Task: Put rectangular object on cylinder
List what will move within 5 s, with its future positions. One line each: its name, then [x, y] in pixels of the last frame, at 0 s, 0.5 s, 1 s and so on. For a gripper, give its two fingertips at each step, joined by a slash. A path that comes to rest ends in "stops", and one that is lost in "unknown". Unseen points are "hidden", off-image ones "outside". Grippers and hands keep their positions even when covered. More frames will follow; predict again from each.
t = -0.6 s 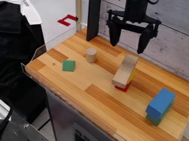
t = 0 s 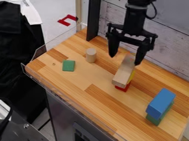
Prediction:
rectangular natural wood block: [125, 71] [126, 68] [126, 64] [127, 61] [118, 53] [106, 43] [98, 38] [97, 40] [93, 41] [91, 43] [91, 45]
black robot gripper: [112, 57]/[136, 65] [113, 59]/[136, 67] [115, 62]/[135, 68] [116, 64]/[134, 69] [109, 58]/[125, 59] [100, 51]/[114, 46] [94, 47]/[106, 38] [93, 50]/[105, 41] [90, 51]/[101, 42] [88, 53]/[99, 44] [89, 54]/[99, 45]

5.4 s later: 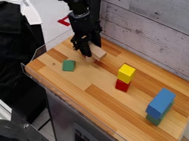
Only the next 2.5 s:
black robot gripper: [89, 57]/[99, 48] [89, 58]/[101, 48] [87, 58]/[102, 47] [86, 33]/[108, 26] [101, 26]/[132, 25] [108, 35]/[141, 37]

